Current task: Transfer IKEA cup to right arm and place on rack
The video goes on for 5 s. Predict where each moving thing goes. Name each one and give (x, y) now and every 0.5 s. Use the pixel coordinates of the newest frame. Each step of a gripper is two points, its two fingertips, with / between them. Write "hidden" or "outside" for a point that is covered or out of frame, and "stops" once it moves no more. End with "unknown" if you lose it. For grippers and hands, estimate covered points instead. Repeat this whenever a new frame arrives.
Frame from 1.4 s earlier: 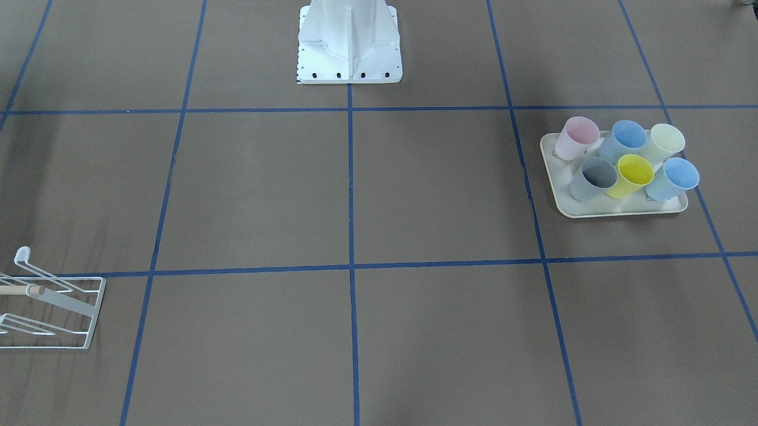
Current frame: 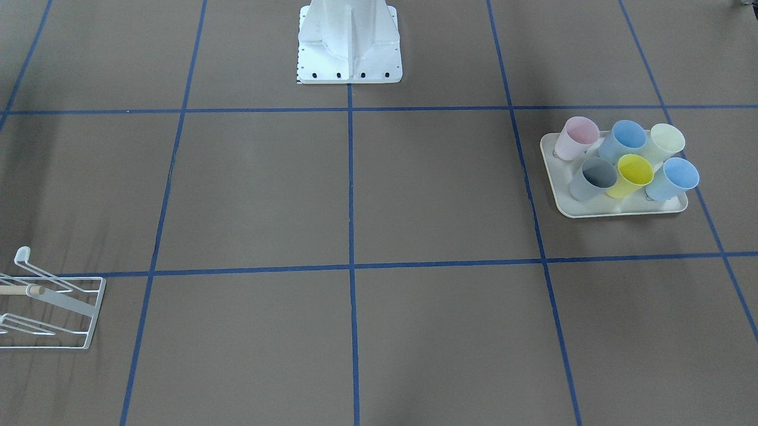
light blue cup: (673, 179) (673, 179) (673, 179) (673, 179) (673, 179) (672, 179) (672, 179) (686, 181) (703, 185) (705, 199) (700, 220)
robot's left gripper: outside outside/(724, 150) (752, 168)/(714, 168) (736, 177)/(697, 176) (721, 178)/(683, 176) (710, 178)/(681, 177) (697, 179)/(687, 178) (692, 177)/(691, 177) (712, 177)/(711, 177) (750, 188)/(749, 188) outside

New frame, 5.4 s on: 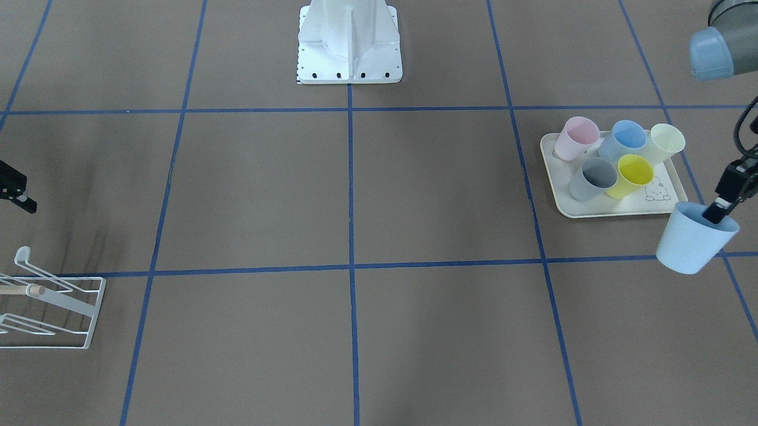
light blue cup: (695, 238) (584, 231) (495, 195) (409, 154) (349, 114) (329, 74) (311, 39) (308, 35) (305, 32) (301, 29) (299, 28)
robot's left gripper: (711, 220)/(710, 220) (603, 213)/(602, 214) (470, 172)/(469, 172) (392, 131)/(391, 131) (364, 95)/(364, 95) (345, 47)/(345, 47) (337, 29)/(337, 29) (336, 18)/(335, 18) (332, 19)/(331, 19) (327, 17)/(327, 17) (325, 16)/(325, 16)
robot's right gripper: (33, 209)/outside (90, 210)/(45, 231) (162, 170)/(131, 199) (209, 130)/(189, 172) (231, 87)/(229, 137) (242, 61)/(254, 110) (264, 40)/(282, 89) (261, 23)/(289, 70) (258, 17)/(290, 64) (264, 11)/(296, 60) (271, 9)/(301, 55)

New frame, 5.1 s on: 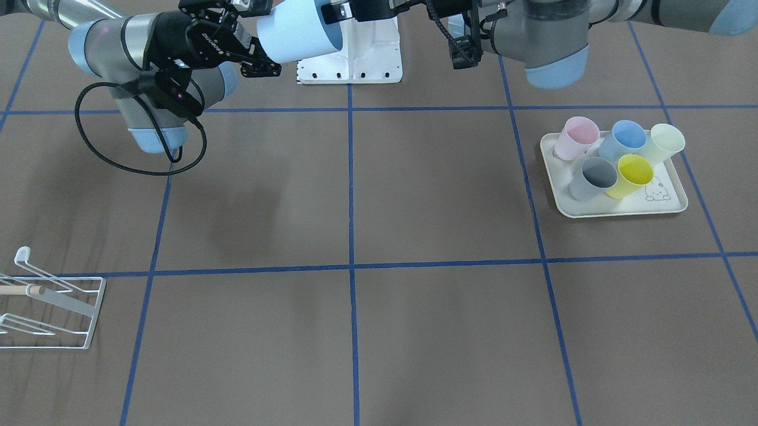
light blue cup: (298, 28) (293, 31) (287, 33) (267, 70) (231, 140) (138, 188) (50, 225) hidden hidden hidden hidden
robot's left gripper: (325, 17)/(324, 17) (324, 17)/(324, 18) (334, 9)/(326, 15) (378, 34)/(374, 35) (458, 103)/(447, 101) (530, 142)/(518, 141) (566, 162)/(552, 163) (573, 165)/(560, 168) (576, 166)/(563, 170) stops
robot's right gripper: (272, 9)/(301, 53) (279, 14)/(302, 48) (275, 16)/(298, 50) (246, 40)/(269, 75) (221, 121)/(226, 155) (157, 179)/(147, 208) (24, 203)/(5, 229) outside outside outside outside

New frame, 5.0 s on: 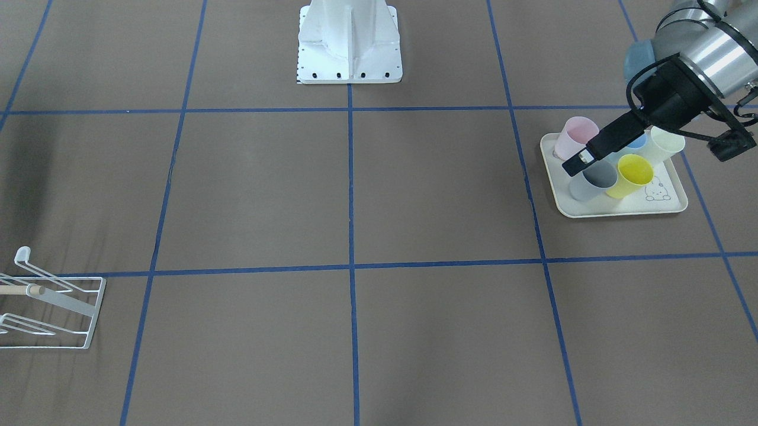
robot's left gripper: (578, 166)/(566, 171) (578, 165)/(567, 170) (580, 167)/(569, 172) (580, 167)/(569, 173) (579, 167)/(568, 173) (579, 167)/(568, 173) (579, 167)/(568, 172) (582, 167)/(571, 173) (637, 171)/(619, 172) (702, 161)/(673, 160) (731, 133)/(696, 136)

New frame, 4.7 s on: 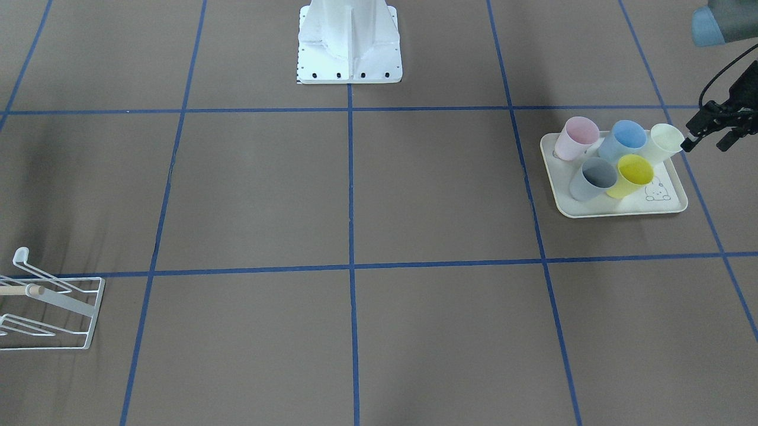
cream white cup: (661, 144) (661, 144) (661, 144) (661, 144) (662, 143) (664, 140) (667, 138) (691, 142) (662, 141) (576, 134) (490, 128)
robot's left gripper: (718, 150)/(685, 150) (736, 125)/(699, 130) (728, 133)/(691, 138) (705, 140)/(670, 142) (687, 143)/(669, 144) (668, 139)/(667, 139) (681, 136)/(680, 136) (710, 135)/(709, 135) (715, 144)/(714, 144) (660, 153)/(659, 153) (507, 123)/(507, 123)
robot's right gripper: outside outside outside outside outside outside outside outside (72, 214)/(20, 233) (179, 207)/(135, 225) (246, 160)/(217, 182)

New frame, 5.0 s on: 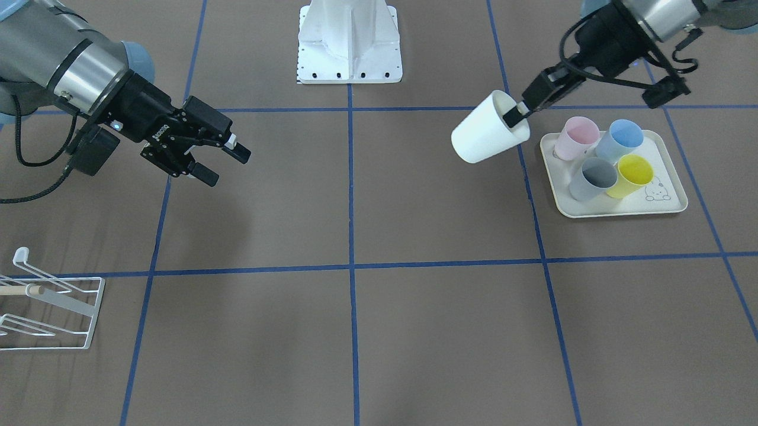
cream white cup: (489, 128) (440, 99) (391, 71) (357, 50) (340, 36) (323, 23) (322, 20) stops
robot's left gripper: (506, 123)/(505, 123) (421, 91)/(421, 91) (394, 70)/(394, 69) (364, 45)/(364, 44) (350, 27)/(350, 27) (345, 23)/(345, 23) (344, 17)/(344, 17) (343, 16)/(343, 16) (343, 17)/(342, 16) (342, 17)/(342, 16) (346, 15)/(343, 10)
robot's right gripper: (247, 160)/(217, 182) (271, 104)/(253, 138) (284, 45)/(284, 89) (294, 2)/(305, 52) outside/(309, 50) outside/(314, 46) outside/(314, 45) outside/(313, 47) outside/(312, 43) outside/(314, 37) outside/(313, 37)

